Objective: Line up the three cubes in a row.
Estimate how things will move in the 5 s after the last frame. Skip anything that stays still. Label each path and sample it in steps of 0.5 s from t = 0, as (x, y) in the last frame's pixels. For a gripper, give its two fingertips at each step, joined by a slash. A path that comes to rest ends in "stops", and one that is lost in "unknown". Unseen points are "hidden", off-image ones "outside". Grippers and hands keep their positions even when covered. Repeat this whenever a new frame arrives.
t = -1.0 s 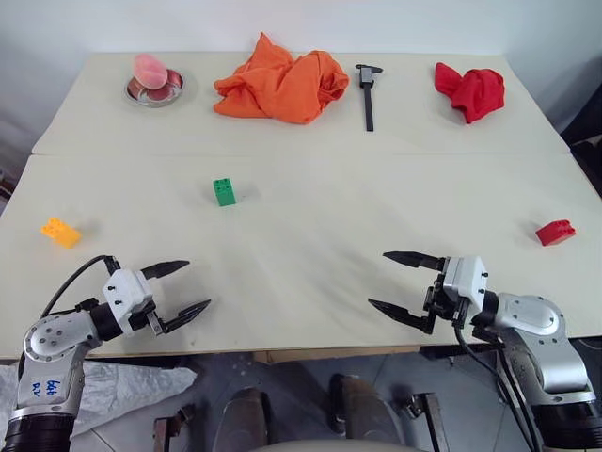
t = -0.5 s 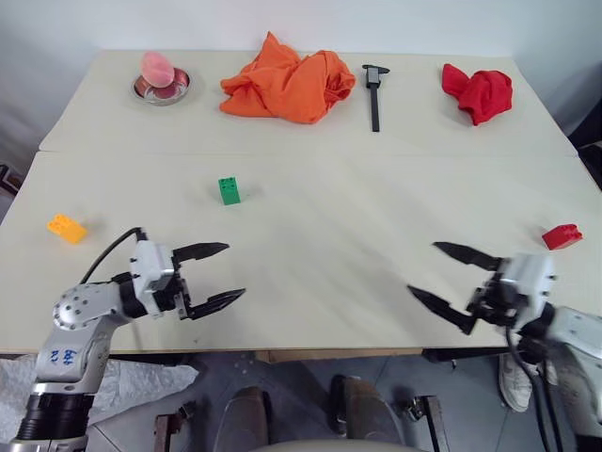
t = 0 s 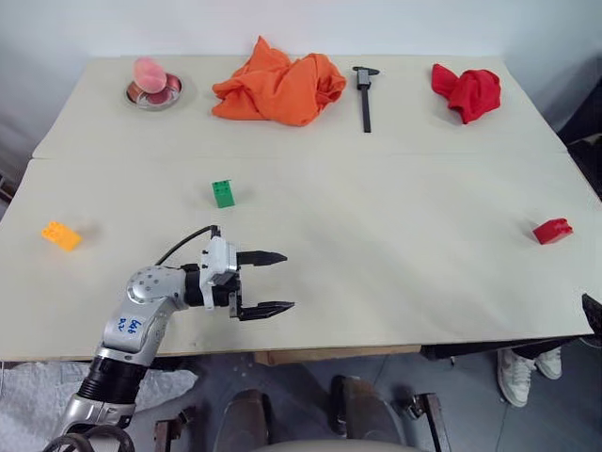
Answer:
red toy block: (552, 231) (554, 232) (557, 230) (490, 222) (406, 231) (360, 231) (352, 231) (358, 232) (364, 233) stops
green toy block: (223, 194) (225, 195) (226, 194) (214, 197) (214, 196) (216, 196) (218, 196) (226, 194) (233, 193) (245, 199) (275, 216)
yellow toy block: (61, 235) (66, 236) (66, 235) (52, 245) (50, 245) (52, 242) (54, 242) (65, 236) (73, 231) stops
left gripper: (288, 258)/(295, 303) (285, 250)/(295, 295) (279, 251)/(292, 296) (270, 250)/(283, 294) (253, 259)/(267, 300) (243, 264)/(259, 303) (146, 282)/(181, 300) (176, 221)/(217, 230) (211, 193)/(250, 193) (238, 195)/(258, 201) (270, 206)/(282, 224)
right gripper: (600, 259)/(583, 294) (597, 198)/(563, 216) (555, 222)/(536, 233) (493, 215)/(478, 232) (407, 219)/(400, 246) (360, 215)/(361, 253) (390, 215)/(382, 257) (399, 231)/(387, 273) (392, 234)/(379, 275) (394, 240)/(379, 281) (404, 250)/(386, 291)

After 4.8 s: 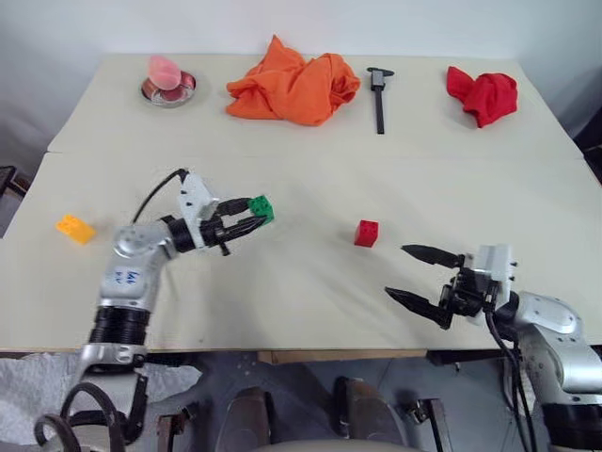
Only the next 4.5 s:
green toy block: (261, 210) (298, 226) (317, 235) stops
yellow toy block: (75, 229) (77, 228) (73, 229) (65, 233) (68, 231) (70, 230) (67, 231) (68, 230) (127, 172) (229, 214)
left gripper: (254, 201)/(268, 218) (294, 215)/(302, 234) (312, 214)/(316, 242) (223, 204)/(244, 238) (67, 268)/(106, 278) (16, 276)/(66, 264) (38, 238)/(86, 221) (55, 227)/(79, 215) (115, 167)/(134, 168) (225, 203)/(231, 219)
right gripper: (401, 247)/(384, 288) (408, 255)/(390, 296) (410, 258)/(391, 300) (371, 249)/(359, 297) (331, 245)/(329, 302) (332, 246)/(332, 301) (342, 246)/(340, 298) (344, 249)/(341, 298) (362, 250)/(354, 299) (385, 253)/(372, 299)

